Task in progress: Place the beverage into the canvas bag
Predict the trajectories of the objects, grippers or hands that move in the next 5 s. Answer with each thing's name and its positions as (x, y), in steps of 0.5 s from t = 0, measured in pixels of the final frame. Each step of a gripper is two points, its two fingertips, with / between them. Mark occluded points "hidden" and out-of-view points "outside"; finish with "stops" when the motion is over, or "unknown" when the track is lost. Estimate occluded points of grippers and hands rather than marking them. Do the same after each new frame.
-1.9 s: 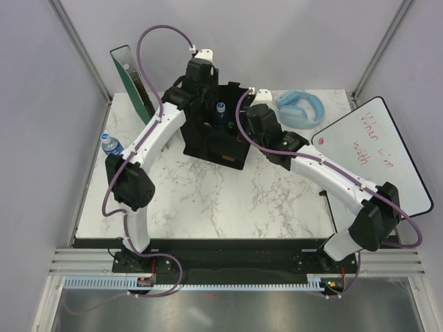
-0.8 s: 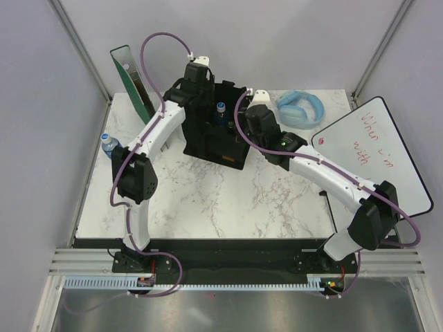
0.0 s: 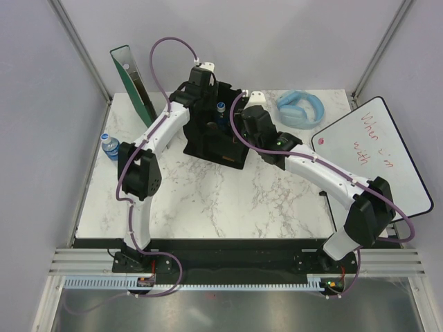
clear water bottle with blue label: (116, 152) (116, 152) (116, 152) (116, 152) (116, 152) (116, 152) (116, 152) (117, 151) (118, 151) (120, 147) (144, 112)
robot's left gripper: (201, 103)/(214, 104) (201, 104)/(214, 105) (202, 108)/(214, 110) (200, 110)/(216, 112) (190, 102)/(208, 104) (106, 109)/(126, 101) (93, 138)/(112, 125) (105, 146)/(121, 135) (109, 153)/(122, 144) (111, 150)/(121, 144) (131, 107)/(145, 104)
robot's right gripper: (235, 128)/(235, 128) (235, 128)/(235, 128) (233, 129)/(233, 129) (233, 128)/(233, 128) (234, 128)/(234, 128) (232, 127)/(241, 127) (228, 123)/(252, 121) stops

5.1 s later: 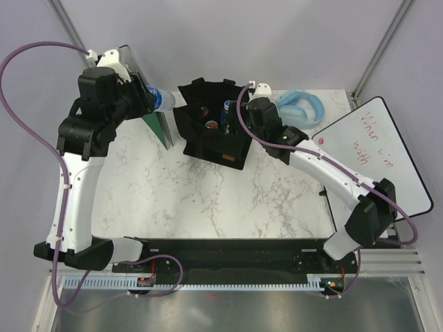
clear water bottle with blue label: (154, 98) (192, 99) (221, 103) (230, 110) (231, 113) hidden hidden hidden hidden hidden hidden
robot's left gripper: (140, 101)/(154, 97) (176, 94)/(189, 92) (209, 107)/(221, 108) (227, 108)/(239, 109) (221, 116)/(233, 118) (225, 115)/(236, 117) (228, 119)/(239, 121) (231, 119)/(242, 121) (224, 124)/(241, 128) (216, 121)/(235, 125) (214, 119)/(232, 123)
robot's right gripper: (226, 122)/(248, 121) (236, 125)/(236, 125) (241, 126)/(241, 126) (243, 126)/(243, 126) (242, 126)/(242, 126) (242, 126)/(242, 126) (241, 125)/(241, 125) (242, 125)/(242, 125) (242, 126)/(242, 126) (240, 124)/(240, 124) (237, 122)/(237, 122)

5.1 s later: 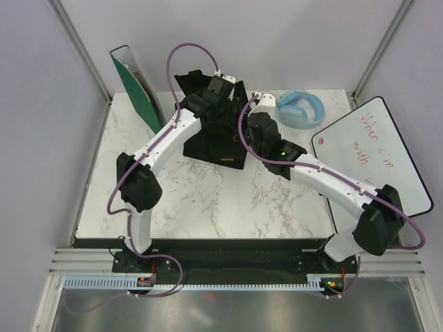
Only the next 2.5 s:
robot's left gripper: (216, 120)/(231, 123) (221, 113)/(228, 114) (219, 96)/(230, 96) (196, 90)/(222, 91) (183, 120)/(207, 124) (167, 136)/(191, 143)
robot's right gripper: (237, 122)/(237, 122) (240, 128)/(240, 128) (245, 132)/(245, 132) (234, 119)/(253, 121) (259, 116)/(285, 118) (268, 129)/(294, 130)

